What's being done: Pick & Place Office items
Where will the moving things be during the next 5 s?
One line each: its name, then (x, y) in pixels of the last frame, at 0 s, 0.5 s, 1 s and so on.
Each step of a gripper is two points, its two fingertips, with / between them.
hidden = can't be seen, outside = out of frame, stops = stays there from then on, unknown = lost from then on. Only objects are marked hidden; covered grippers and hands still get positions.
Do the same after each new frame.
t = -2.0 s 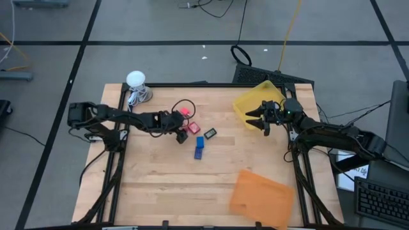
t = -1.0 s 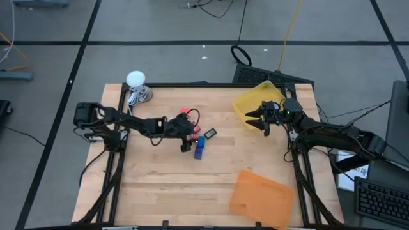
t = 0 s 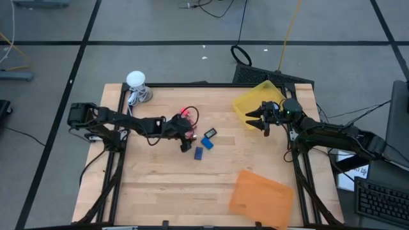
robot's left gripper: (192, 128)/(196, 139) (188, 134)/(192, 145) (187, 134)/(191, 145) (185, 133)/(190, 144) (185, 133)/(190, 144) (186, 134)/(191, 145) (188, 134)/(193, 144) (188, 134)/(193, 145) (186, 136)/(191, 147) stops

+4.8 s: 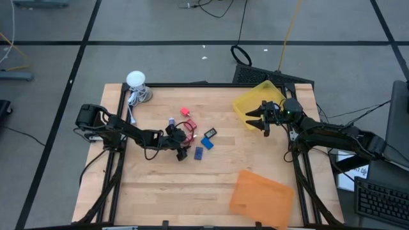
red stamp: (188, 139) (188, 139) (188, 139) (188, 139) (188, 139) (188, 139) (190, 141) (200, 136) (215, 127) (225, 131) (231, 134)
robot's left gripper: (185, 136)/(190, 147) (185, 136)/(190, 147) (186, 138)/(189, 145) (186, 139)/(189, 144) (186, 139)/(189, 144) (186, 139)/(189, 144) (190, 139)/(191, 143) (201, 135)/(203, 140) (216, 126)/(217, 130) (223, 129)/(224, 134) (231, 133)/(232, 138)
robot's right gripper: (246, 120)/(246, 114) (246, 120)/(246, 114) (246, 120)/(246, 114) (246, 120)/(246, 114) (246, 120)/(246, 114) (246, 120)/(246, 114) (246, 120)/(246, 114) (246, 122)/(245, 115) (241, 128)/(241, 119) (237, 133)/(236, 121) (232, 140)/(230, 129)

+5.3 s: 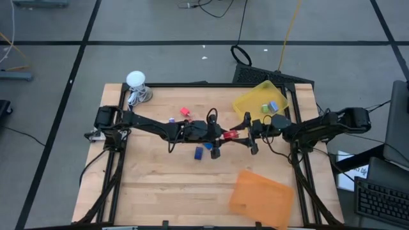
red stamp: (231, 134) (230, 135) (231, 133) (234, 125) (244, 113) (251, 109) (253, 109) (252, 109) stops
robot's left gripper: (231, 133)/(232, 139) (231, 132)/(232, 139) (229, 130)/(230, 140) (215, 125)/(216, 135) (207, 116)/(209, 121) (207, 117)/(209, 121) (207, 117)/(209, 121) (207, 117)/(209, 121) (206, 118)/(208, 122) (191, 117)/(194, 120) (166, 120)/(175, 122)
robot's right gripper: (232, 139)/(230, 130) (231, 138)/(230, 133) (232, 136)/(231, 131) (235, 127)/(235, 123) (245, 112)/(247, 109) (250, 110)/(253, 107) (251, 110)/(255, 107) (248, 114)/(252, 110) (242, 118)/(245, 114) stops

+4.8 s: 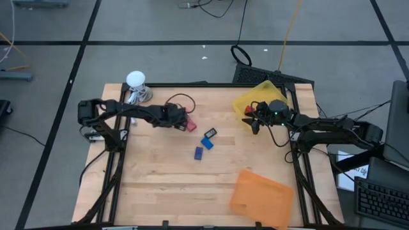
robot's left gripper: (170, 119)/(178, 122) (159, 121)/(170, 125) (138, 121)/(149, 123) (145, 123)/(156, 125) (163, 116)/(173, 122) (171, 120)/(179, 127) (172, 118)/(180, 124) (171, 118)/(179, 124) (173, 120)/(177, 123) (179, 122)/(183, 125) (200, 123)/(202, 127)

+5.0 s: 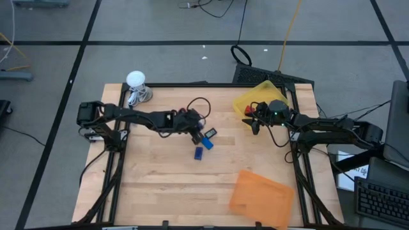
small purple stamp: (199, 125) (215, 135) (218, 140) (221, 145) (221, 146) (221, 146) (221, 148) (222, 148) (228, 139) (239, 122) (250, 110)
robot's left gripper: (200, 123)/(202, 127) (213, 135)/(215, 139) (219, 142)/(220, 145) (222, 145)/(222, 148) (222, 145)/(222, 148) (221, 144)/(222, 147) (221, 145)/(221, 148) (221, 132)/(222, 139) (217, 123)/(218, 131) (213, 117)/(216, 126) (212, 116)/(215, 124)
robot's right gripper: (242, 119)/(245, 114) (240, 125)/(241, 119) (235, 142)/(235, 132) (231, 147)/(230, 134) (224, 150)/(223, 138) (221, 152)/(220, 141) (221, 151)/(220, 144) (222, 152)/(221, 145) (228, 144)/(227, 138) (239, 125)/(240, 119) (249, 111)/(253, 107)

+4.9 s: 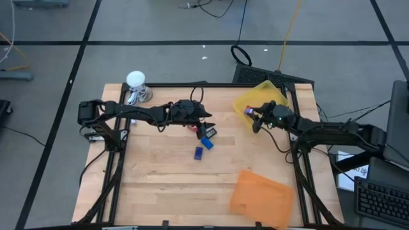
small purple stamp: (249, 111) (251, 108) (255, 105) (261, 104) (259, 107) (253, 115) (251, 118) stops
small pink stamp: hidden hidden hidden (185, 112) (185, 112) (185, 112) (185, 112) (185, 112) hidden (183, 123) (184, 127)
robot's left gripper: (212, 116)/(215, 124) (212, 117)/(215, 126) (190, 111)/(194, 119) (175, 106)/(180, 111) (174, 105)/(180, 110) (174, 106)/(180, 110) (170, 113)/(176, 115) (176, 109)/(184, 113) (179, 100)/(186, 106) (179, 110)/(185, 115) (181, 115)/(186, 121)
robot's right gripper: (248, 112)/(251, 109) (250, 109)/(254, 106) (252, 107)/(255, 104) (260, 103)/(264, 101) (259, 105)/(264, 102) (256, 107)/(263, 103) (253, 106)/(259, 102) (251, 107)/(257, 102) (249, 108)/(255, 103) stops

